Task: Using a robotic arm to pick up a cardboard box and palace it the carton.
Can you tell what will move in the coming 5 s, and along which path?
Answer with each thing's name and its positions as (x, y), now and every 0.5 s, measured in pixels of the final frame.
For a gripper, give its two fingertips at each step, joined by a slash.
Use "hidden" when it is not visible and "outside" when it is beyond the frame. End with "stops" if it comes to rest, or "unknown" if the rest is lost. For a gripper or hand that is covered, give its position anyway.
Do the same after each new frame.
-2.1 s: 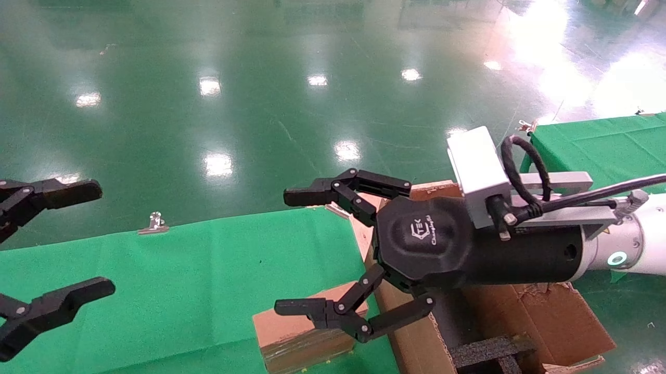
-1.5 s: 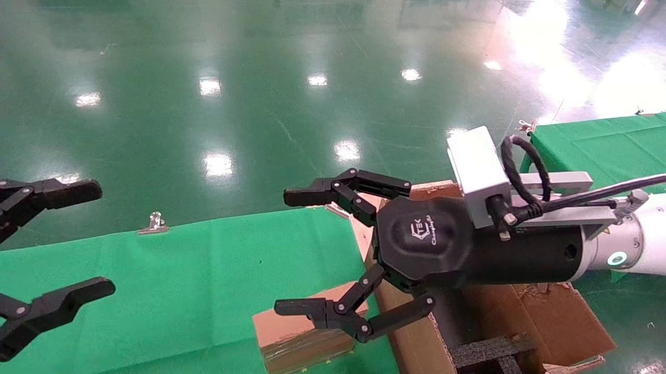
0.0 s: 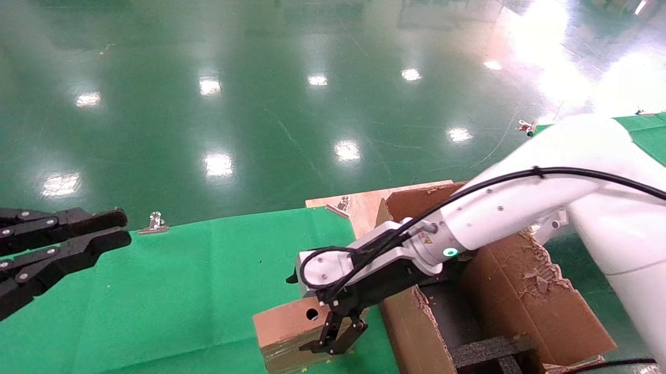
small cardboard box: (311, 329) (311, 329) (311, 329) (311, 327) (314, 308) (333, 259) (351, 210) (392, 176) (518, 196) (528, 216) (528, 234)
robot's left gripper: (39, 255)/(36, 235) (39, 247)/(38, 242) (39, 249)/(38, 240) (38, 262)/(33, 229) (26, 288)/(16, 213) (15, 302)/(4, 208) stops
robot's right gripper: (307, 345)/(295, 292) (324, 337)/(306, 289) (326, 335)/(307, 290) (322, 332)/(307, 296) (316, 318)/(309, 300) (320, 237)/(316, 227) (333, 175)/(329, 165) (419, 169)/(417, 160) (527, 197)/(526, 188) (540, 213)/(540, 205) (532, 227)/(535, 222)

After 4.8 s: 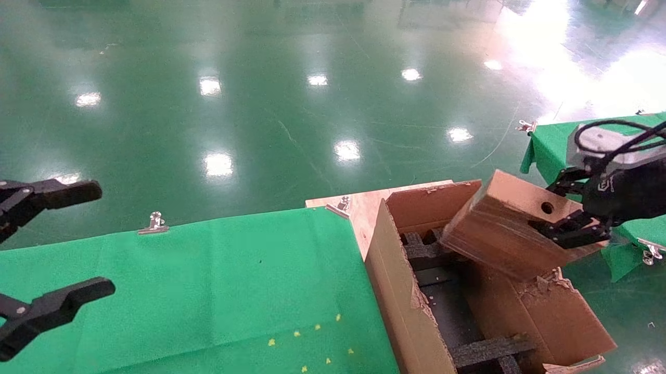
small cardboard box: (523, 225) (536, 246) (541, 253) (545, 261) (538, 270) (524, 271) (513, 275) (504, 279) (498, 283) (494, 287) (492, 291)
robot's right gripper: (530, 221)/(532, 215) (541, 234)/(545, 230) (543, 236)/(547, 233) (546, 249)/(551, 247) (539, 256)/(545, 255) (527, 257)/(533, 256) (515, 261)/(520, 260) (501, 266)/(506, 264) (494, 273)/(498, 271) (488, 282)/(492, 281) (486, 290)/(490, 289)

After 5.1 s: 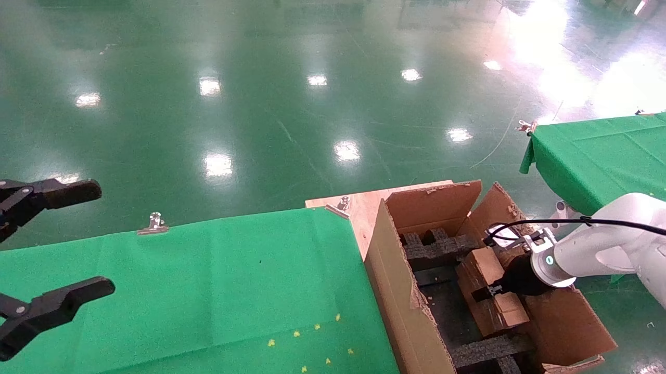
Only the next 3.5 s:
robot's right gripper: (486, 291)/(490, 289) (484, 291)/(492, 287) (485, 282)/(503, 274) (466, 241)/(491, 228) (406, 211)/(428, 190) (383, 223)/(402, 199) (345, 237)/(361, 203) (308, 256)/(320, 207)

